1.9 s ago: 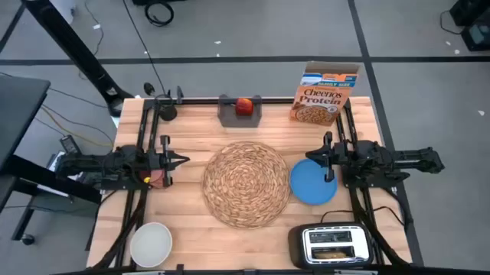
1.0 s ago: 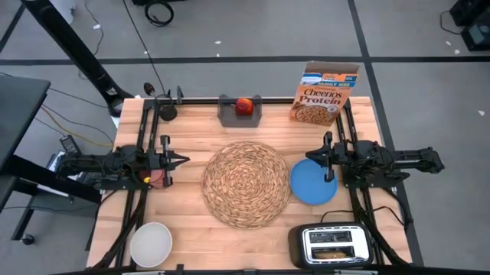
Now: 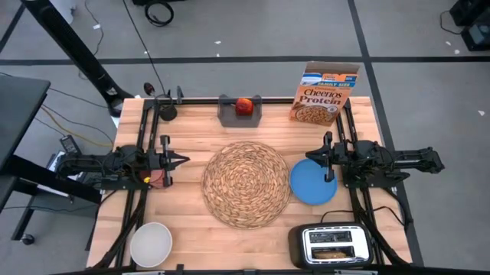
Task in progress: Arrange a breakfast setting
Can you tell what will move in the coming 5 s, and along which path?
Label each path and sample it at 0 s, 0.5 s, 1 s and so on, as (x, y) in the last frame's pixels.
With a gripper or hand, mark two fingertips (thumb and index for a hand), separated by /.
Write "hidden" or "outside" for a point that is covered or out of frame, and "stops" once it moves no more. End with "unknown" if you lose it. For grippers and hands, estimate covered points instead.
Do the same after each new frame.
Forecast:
white bowl: (151, 244) (151, 244) (151, 244) (151, 244) (151, 244) (151, 244) (151, 244) (151, 244) (151, 245) (152, 251) (174, 243)
robot's left gripper: (190, 159)/(191, 160) (190, 156)/(191, 157) (160, 138)/(159, 139) (141, 132)/(141, 133) (174, 168)/(173, 168) (186, 222)/(186, 222) (162, 248)/(165, 250) (158, 251)/(169, 258) (163, 252)/(174, 259) (168, 255)/(171, 257) (185, 266)/(185, 267)
robot's right gripper: (304, 155)/(304, 153) (304, 155)/(304, 153) (304, 155)/(304, 153) (305, 154)/(305, 153) (305, 154)/(305, 153) (305, 154)/(305, 153) (317, 141)/(316, 139) (315, 146)/(314, 144) (299, 148)/(299, 146) (299, 151)/(298, 149) (301, 153)/(301, 153)

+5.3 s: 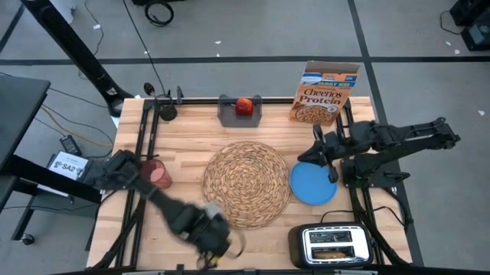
white bowl: (202, 222) (243, 177) (254, 167) (254, 170) (254, 173) stops
blue plate: (313, 181) (313, 181) (313, 181) (313, 181) (313, 181) (313, 181) (313, 181) (313, 181) (313, 180) (304, 178) (266, 200)
robot's left gripper: (211, 243)/(211, 244) (244, 187)/(244, 187) (245, 179)/(244, 180) (245, 181)/(244, 183) (242, 181)/(239, 186) (234, 183)/(232, 188) (221, 190)/(221, 196) (212, 186)/(212, 192) (208, 186)/(209, 193) (209, 185)/(209, 192) (197, 178)/(198, 185)
robot's right gripper: (296, 160)/(296, 159) (312, 153)/(312, 152) (314, 156)/(314, 156) (311, 160)/(311, 159) (309, 162)/(310, 159) (302, 171)/(305, 169) (291, 187)/(293, 185) (290, 196)/(294, 192) (294, 198)/(298, 194) (299, 179)/(299, 179) (264, 180)/(264, 179)

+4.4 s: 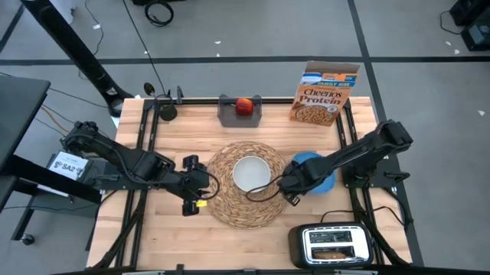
blue plate: (312, 173) (274, 196) (236, 218) (222, 220) (223, 208) stops
red translucent cup: (156, 174) (156, 174) (156, 174) (156, 174) (156, 174) (156, 174) hidden hidden hidden (156, 174) (175, 172)
robot's left gripper: (209, 185)/(209, 192) (206, 180)/(206, 187) (177, 156)/(179, 161) (174, 146)/(177, 152) (174, 146)/(177, 152) (173, 153)/(175, 159) (175, 153)/(179, 163) (169, 177)/(174, 185) (166, 176)/(173, 183) (157, 171)/(165, 176) (162, 174)/(163, 174)
robot's right gripper: (300, 186)/(301, 185) (272, 169)/(272, 168) (249, 233)/(248, 233) (248, 225)/(248, 224) (246, 217)/(244, 216) (244, 217)/(239, 211) (268, 171)/(270, 160) (271, 162)/(276, 154) (272, 156)/(276, 147) (280, 151)/(284, 142) (282, 156)/(283, 145)

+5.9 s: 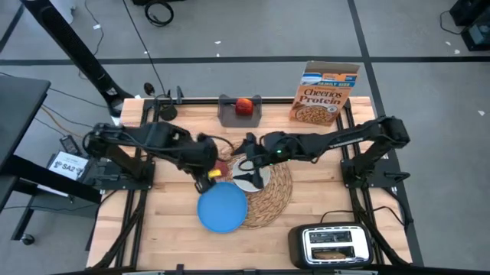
red translucent cup: (216, 168) (224, 167) (233, 166) (237, 155) (251, 137) (268, 123) (268, 121) (273, 123) (272, 125) stops
robot's left gripper: (208, 171)/(209, 172) (222, 178)/(223, 179) (226, 176)/(226, 177) (210, 168)/(212, 181) (205, 142)/(210, 155) (207, 128)/(213, 136) (217, 143)/(223, 151) (218, 147)/(223, 154) (220, 151)/(225, 158) stops
robot's right gripper: (232, 179)/(229, 156) (229, 187)/(224, 166) (230, 185)/(227, 167) (232, 177)/(231, 159) (253, 154)/(256, 138) (255, 136)/(260, 122) (252, 132)/(258, 119) (263, 134)/(270, 122) (262, 136)/(268, 123) stops

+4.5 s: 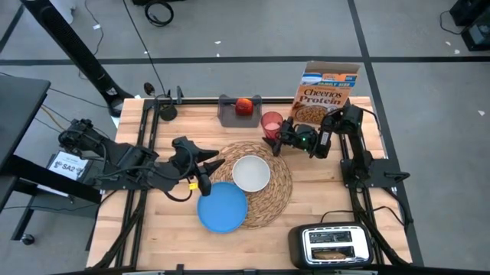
hand on the left: outside outside outside outside outside outside outside outside (145, 256)/(128, 253) (142, 234)/(124, 235) (132, 238)/(115, 238)
robot's left gripper: (220, 152)/(225, 160) (221, 154)/(225, 162) (219, 157)/(224, 165) (212, 149)/(215, 155) (202, 146)/(204, 150) (174, 114)/(178, 118) (156, 87)/(167, 89) (156, 75)/(167, 76) (153, 78)/(163, 77) (146, 71)/(155, 69) (140, 64)/(147, 64)
robot's right gripper: (261, 138)/(268, 124) (263, 139)/(270, 125) (267, 142)/(274, 127) (276, 147)/(283, 133) (287, 166)/(291, 150) (266, 162)/(272, 143) (253, 146)/(260, 130) (249, 137)/(252, 118) (256, 118)/(255, 101) (256, 100)/(258, 85) (257, 92)/(260, 75)

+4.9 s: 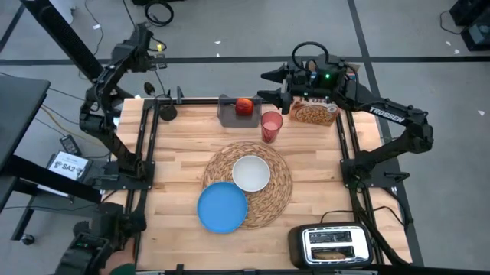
hand on the left: (132, 238)/(115, 238) (134, 238)/(115, 238) (143, 233)/(127, 236) (147, 237)/(132, 239) (130, 249)/(114, 244) (130, 250)/(114, 246) (134, 254)/(120, 248) (132, 259)/(119, 251) (127, 261)/(113, 254) (128, 257)/(113, 251) (135, 255)/(121, 249)
robot's left gripper: (141, 67)/(148, 66) (146, 66)/(153, 66) (143, 72)/(149, 69) (145, 73)/(150, 68) (141, 75)/(146, 73) (146, 78)/(151, 79) (149, 83)/(155, 84) (153, 80)/(158, 82) (144, 85)/(150, 87) (144, 84)/(150, 86) (154, 85)/(159, 87)
robot's right gripper: (256, 92)/(260, 76) (257, 102)/(258, 85) (268, 84)/(270, 67) (268, 86)/(270, 69) (266, 90)/(269, 73) (265, 97)/(267, 81) (265, 100)/(266, 84) (266, 100)/(266, 82) (267, 101)/(266, 83) (267, 98)/(268, 80) (268, 91)/(269, 73)

